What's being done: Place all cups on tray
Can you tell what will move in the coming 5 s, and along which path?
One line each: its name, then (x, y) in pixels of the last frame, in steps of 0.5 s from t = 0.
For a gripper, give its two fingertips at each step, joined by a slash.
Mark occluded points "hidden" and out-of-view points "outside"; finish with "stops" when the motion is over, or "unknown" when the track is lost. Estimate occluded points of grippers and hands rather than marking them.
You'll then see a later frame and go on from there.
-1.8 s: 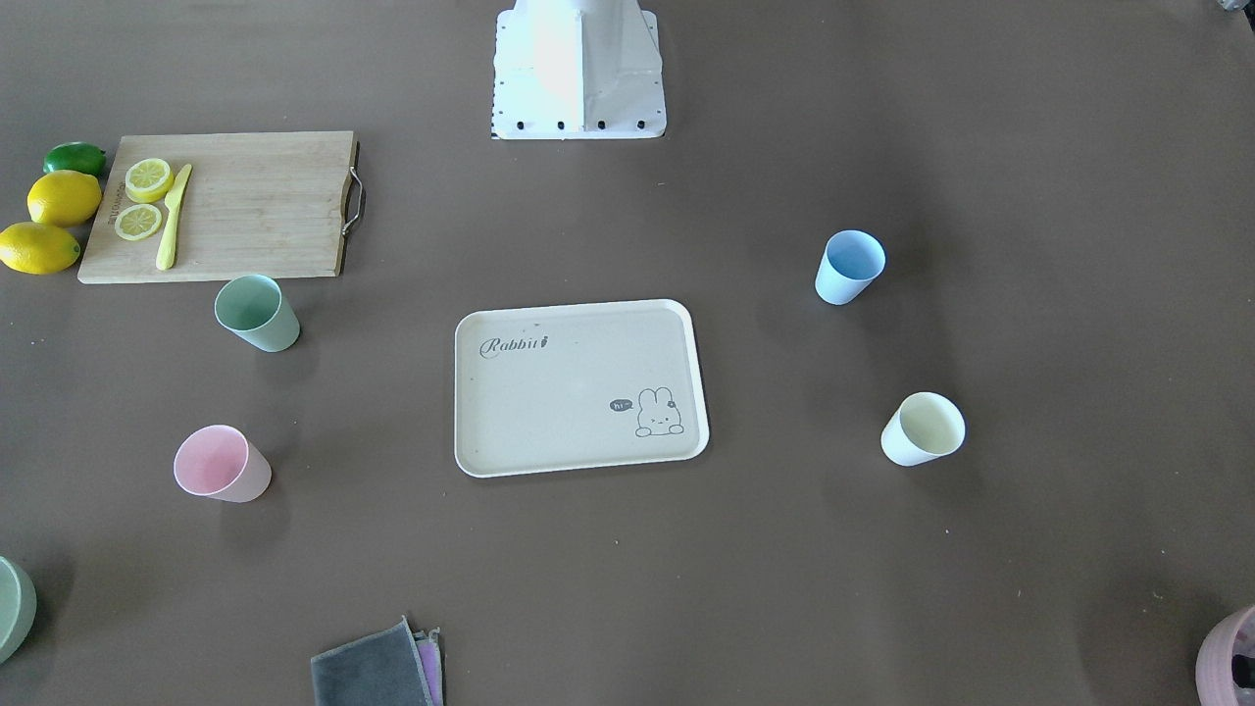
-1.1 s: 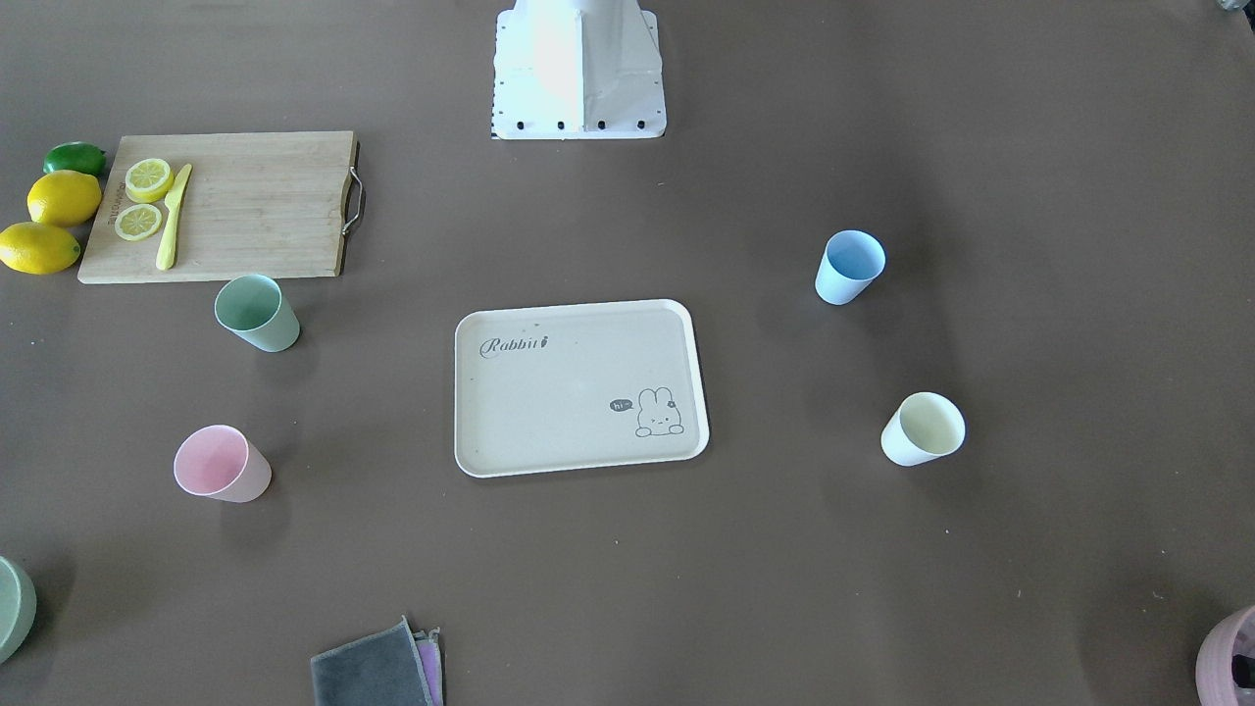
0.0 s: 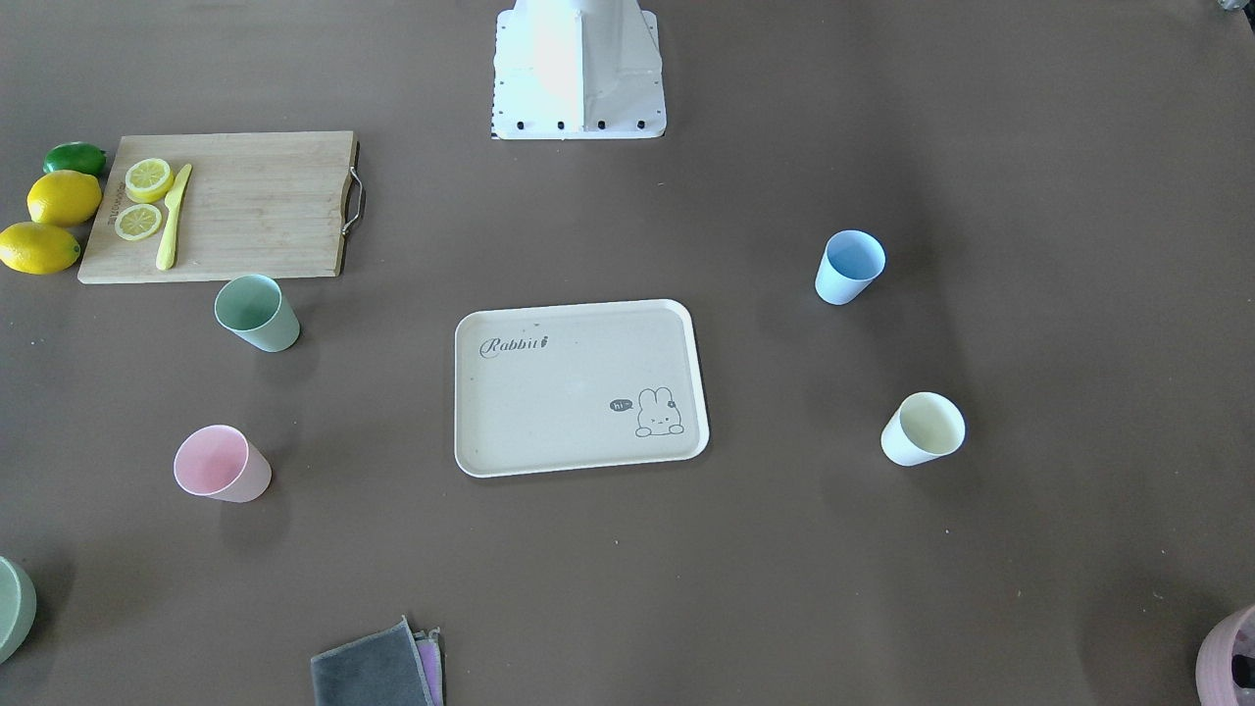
robot's left gripper: outside outside outside outside/(1223, 258) (1177, 275)/(1120, 259) (1067, 269)/(1009, 259) (1051, 269)/(993, 258) (983, 265)/(925, 256) (967, 261)/(909, 252) stops
robot's right gripper: outside outside outside outside outside (38, 300)/outside (199, 302)/(129, 304) (244, 294)/(175, 298) (254, 303)/(186, 304) (255, 301)/(187, 300) (259, 300)/(203, 300)

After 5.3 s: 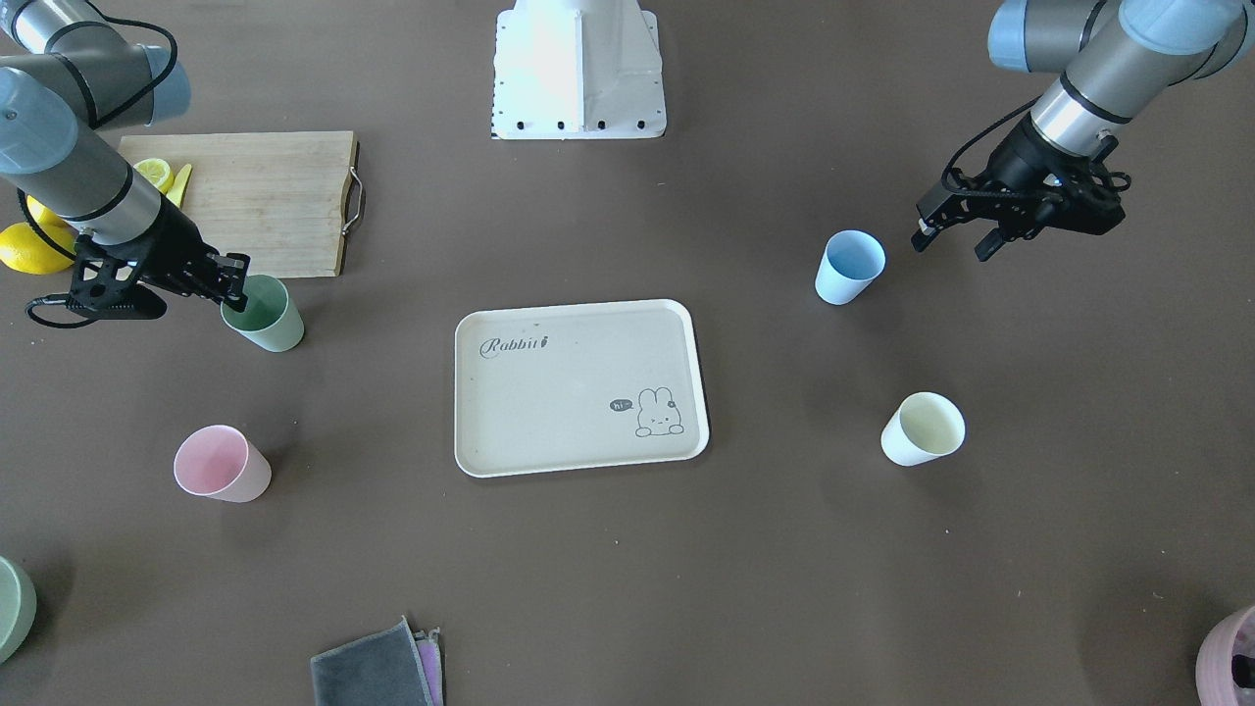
green cup: (263, 312) (282, 294) (331, 290) (385, 288) (429, 287) (454, 287) (480, 288) (493, 310) (495, 330) (494, 347) (493, 347)
blue cup: (849, 267) (849, 267) (849, 267) (849, 267) (845, 265) (834, 260) (824, 256) (805, 255) (784, 257) (764, 259) (695, 283)
robot's left gripper: (964, 262)/(906, 252) (966, 262)/(908, 252) (934, 256)/(877, 247) (899, 254)/(844, 244) (886, 267)/(842, 260) (855, 272)/(852, 272) (846, 264)/(844, 264) (818, 264)/(816, 264) (808, 265)/(806, 264) (782, 269)/(780, 269) (706, 284)/(704, 284)
robot's right gripper: (244, 305)/(230, 305) (250, 294)/(248, 294) (307, 295)/(305, 295) (365, 291)/(363, 291) (412, 280)/(410, 280) (440, 277)/(438, 277) (456, 282)/(454, 282) (468, 305)/(466, 304) (467, 325)/(465, 325) (473, 342)/(453, 340) (464, 340)/(395, 334)

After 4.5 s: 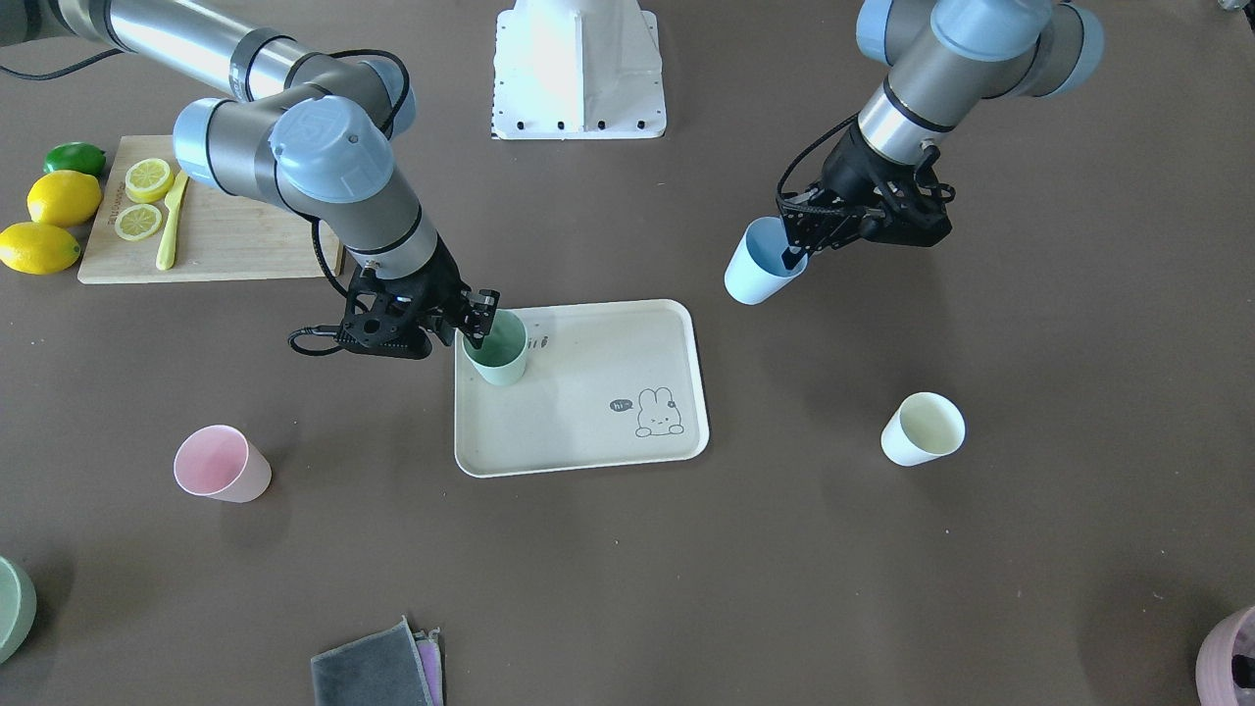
blue cup: (765, 259) (695, 283) (661, 296) (650, 302) (640, 309) stops
pink cup: (222, 463) (222, 463) (222, 463) (222, 463) (222, 463) (222, 463) (222, 463) (222, 463) (222, 463) (236, 448) (274, 434)
robot's left gripper: (782, 269)/(780, 269) (706, 284)/(705, 284) (670, 313)/(668, 313) (656, 312)/(654, 312) (656, 313)/(653, 313) (678, 312)/(635, 311) (715, 305)/(646, 300) (781, 296)/(707, 288) (862, 312)/(784, 301) (955, 326)/(876, 312) (1014, 341)/(936, 326)
robot's right gripper: (473, 342)/(454, 340) (465, 340)/(395, 334) (381, 344)/(302, 339) (255, 383)/(170, 378) (208, 406)/(121, 398) (191, 422)/(105, 412) (186, 462)/(103, 455) (207, 463)/(128, 458) (224, 453)/(163, 452) (216, 444)/(214, 444) (220, 431)/(217, 431)

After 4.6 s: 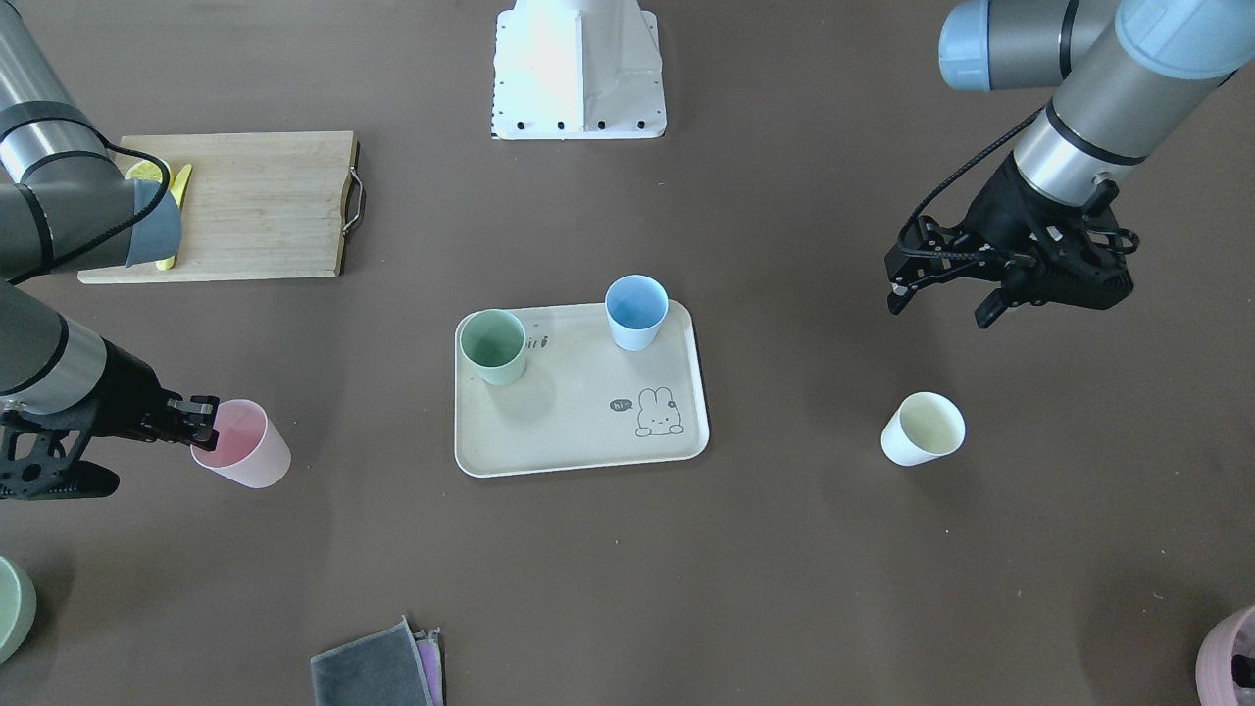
pink cup: (241, 443) (286, 430) (331, 417) (374, 405) (410, 400) (443, 400) (476, 400) (498, 411) (505, 423) stops
cream cup: (924, 428) (924, 428) (924, 428) (924, 428) (922, 427) (905, 423) (888, 419) (809, 405) (739, 389) (686, 380) (651, 384)
robot's left gripper: (969, 327)/(890, 313) (1019, 355)/(944, 340) (1006, 418)/(936, 406) (991, 442)/(923, 432) (979, 437)/(917, 428) (939, 434)/(916, 430) (913, 429)/(911, 428) (817, 410)/(815, 410) (761, 396)/(759, 396) (703, 376)/(701, 376) (671, 381)/(669, 381)
robot's right gripper: (213, 440)/(210, 440) (232, 429)/(229, 430) (286, 413)/(284, 413) (343, 402)/(341, 402) (379, 397)/(376, 397) (418, 392)/(416, 392) (450, 394)/(447, 394) (467, 406)/(465, 405) (498, 416)/(473, 412) (504, 427)/(431, 414) (441, 440)/(365, 428)

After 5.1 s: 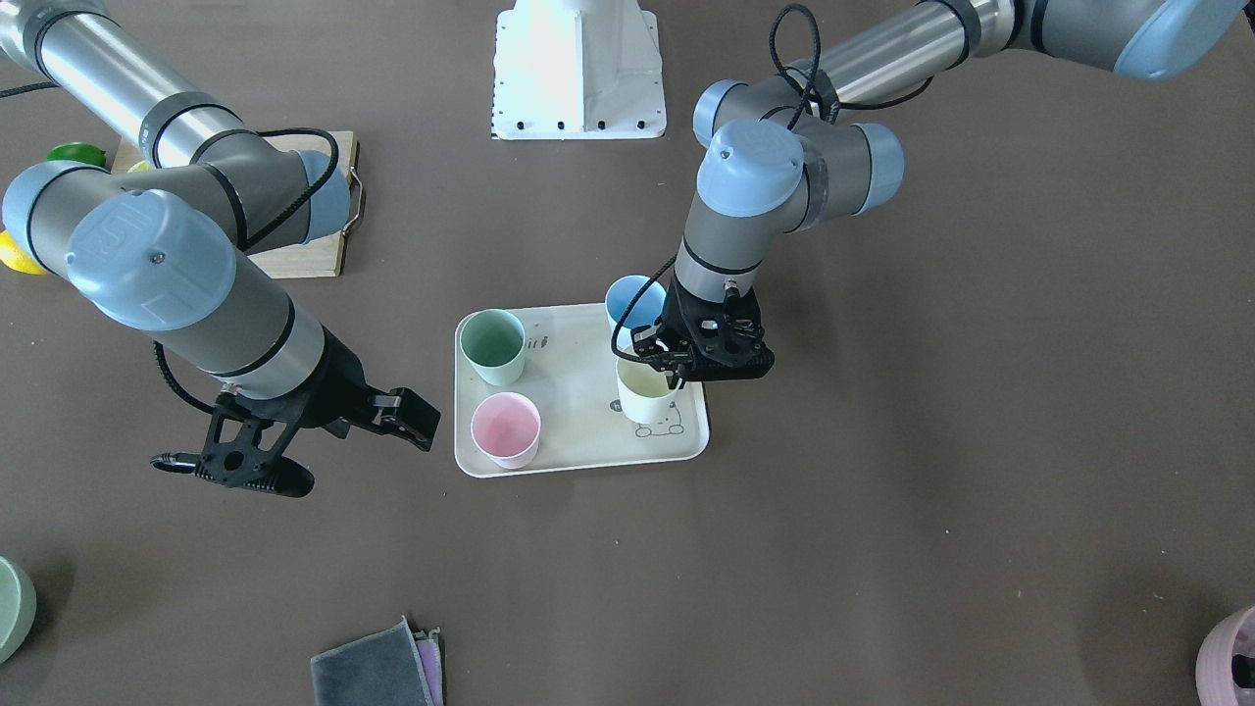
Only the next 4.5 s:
robot's left gripper: (669, 384)/(667, 384) (661, 386)/(659, 386) (688, 385)/(645, 386) (834, 388)/(757, 381) (1023, 393)/(944, 389) (1125, 377)/(1050, 377) outside/(1200, 332) outside outside outside
robot's right gripper: (432, 441)/(355, 429) (395, 449)/(319, 438) (346, 455)/(268, 443) (238, 429)/(155, 423) (89, 380)/(2, 380) outside outside outside stops

